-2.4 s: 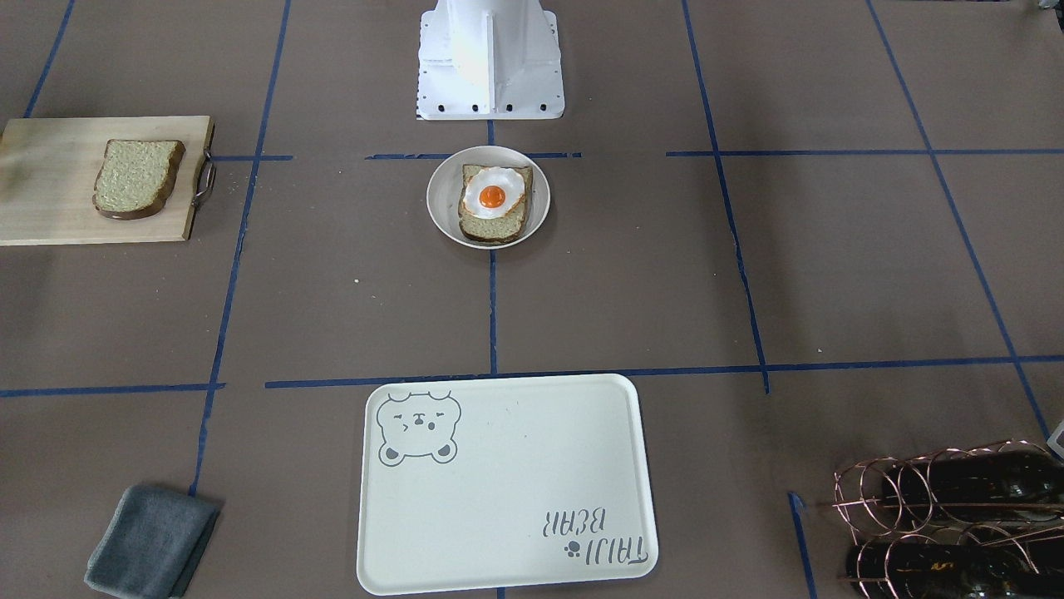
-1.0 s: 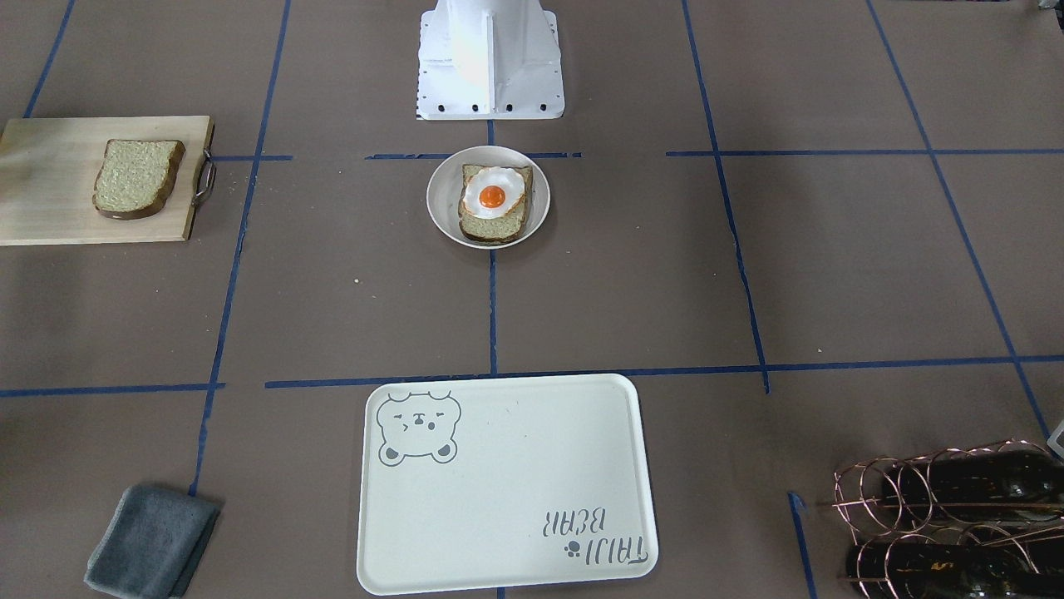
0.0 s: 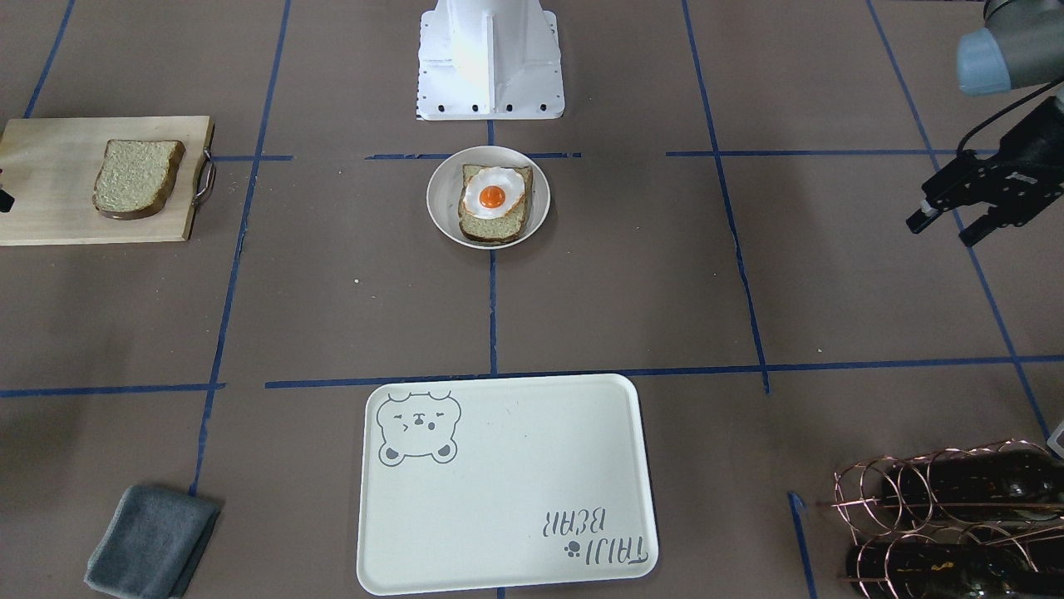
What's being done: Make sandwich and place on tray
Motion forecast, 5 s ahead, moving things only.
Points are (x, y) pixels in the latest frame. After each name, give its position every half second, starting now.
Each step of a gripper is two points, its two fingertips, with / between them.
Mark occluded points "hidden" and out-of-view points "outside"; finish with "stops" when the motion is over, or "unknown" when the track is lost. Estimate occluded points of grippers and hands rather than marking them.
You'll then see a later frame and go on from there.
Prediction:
plain bread slice: (138, 178) (138, 178) (138, 178) (138, 178) (138, 178) (135, 178) (132, 178) (152, 176) (205, 176) (287, 178) (384, 179)
robot's left gripper: (960, 243)/(910, 230) (829, 245)/(783, 235) (773, 246)/(727, 238) (766, 247)/(720, 240) stops
robot's right gripper: (9, 206)/outside (80, 180)/(24, 186) (118, 182)/(65, 188) (121, 182)/(74, 187) (126, 176)/(84, 180) (121, 175)/(96, 178) (110, 177)/(102, 177) (124, 174)/(116, 175) (167, 165)/(166, 165) (261, 175)/(260, 176) (388, 184)/(387, 185)

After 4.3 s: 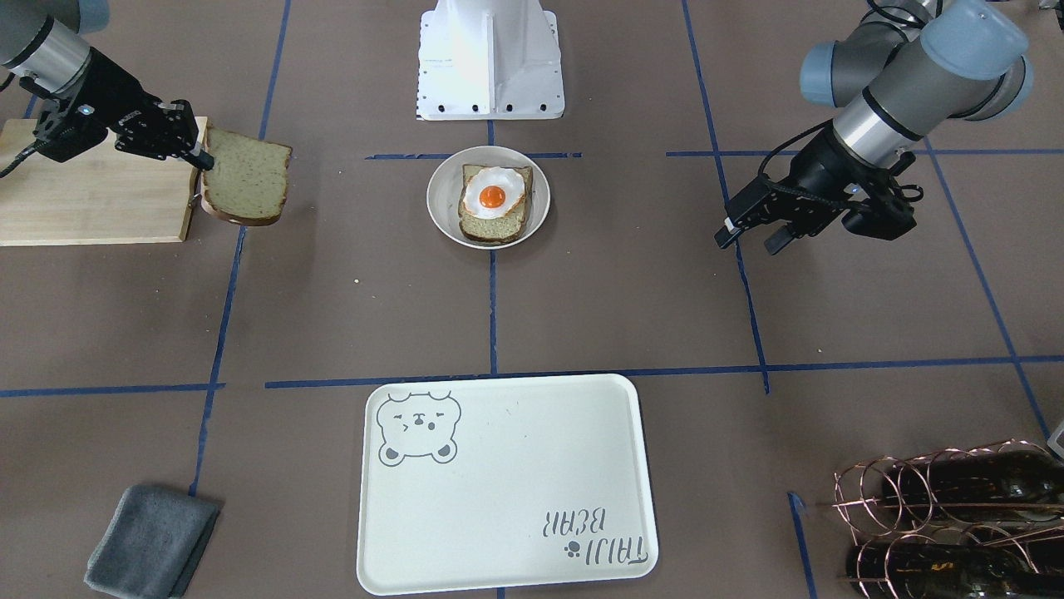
plain bread slice: (246, 178) (343, 179) (440, 179) (489, 182) (490, 186) (484, 188) stops
robot's left gripper: (766, 251)/(720, 244) (767, 251)/(721, 245) (766, 254)/(720, 249) (766, 256)/(720, 252) (763, 256)/(718, 252) (717, 251)/(671, 246) (633, 224)/(584, 224) (577, 194)/(537, 194) (566, 194)/(534, 195) (558, 195)/(533, 196) (555, 197)/(536, 198)
robot's right gripper: (212, 168)/(211, 168) (339, 184)/(337, 185) (439, 178)/(438, 178) (463, 173)/(462, 174) (467, 177)/(451, 184) (444, 179)/(395, 192) (381, 191)/(323, 197) (342, 188)/(279, 194) stops

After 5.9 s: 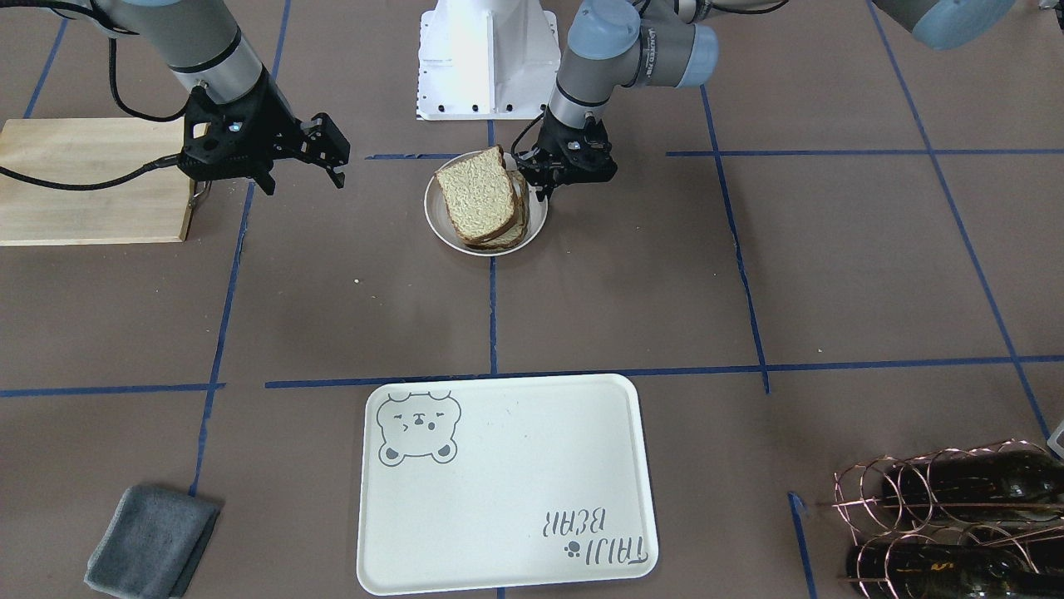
plain bread slice: (477, 196) (459, 179) (454, 194) (473, 269) (491, 342) (496, 401) (501, 460) (503, 498) stops
round white plate: (485, 203) (469, 187) (465, 200) (483, 268) (499, 335) (502, 393) (505, 450) (507, 488) stops
bread slice with egg topping: (492, 208) (476, 192) (472, 204) (490, 271) (506, 336) (508, 390) (511, 444) (512, 480) stops
fried egg: hidden hidden (472, 191) (491, 257) (507, 322) (508, 377) (510, 433) (510, 470) stops
robot's left gripper: (544, 198)/(541, 198) (530, 177)/(527, 177) (525, 176)/(522, 176) (553, 222)/(551, 222) (555, 297)/(552, 298) (548, 373)/(546, 375) (548, 417)/(546, 419) (548, 425)/(546, 427) (561, 405)/(540, 429) (594, 348)/(555, 376) (672, 276)/(620, 287)
robot's right gripper: (339, 184)/(275, 191) (337, 186)/(272, 192) (308, 188)/(243, 194) (210, 198)/(135, 206) (146, 203)/(65, 214) (138, 203)/(56, 215) (138, 203)/(56, 215) (141, 201)/(59, 214) (141, 201)/(60, 214) (127, 202)/(45, 213) (52, 204)/outside

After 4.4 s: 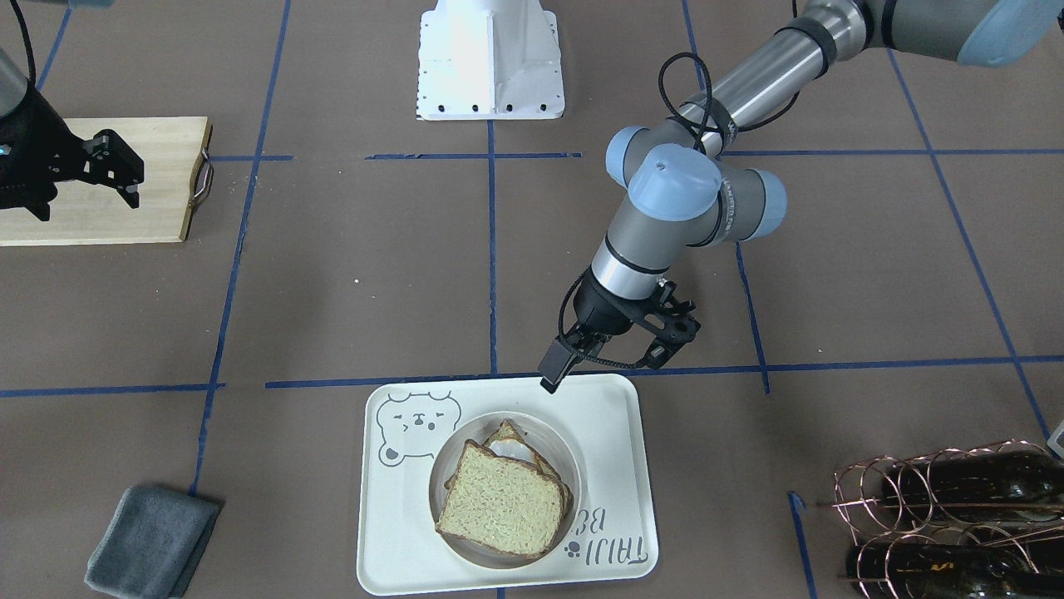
robot's left gripper: (586, 359)/(547, 390) (658, 283)/(608, 296) (800, 271)/(738, 271) (1004, 271)/(929, 265) outside/(1044, 241) outside outside stops
robot's right gripper: (133, 202)/(51, 213) (69, 203)/outside outside outside outside outside outside outside outside stops

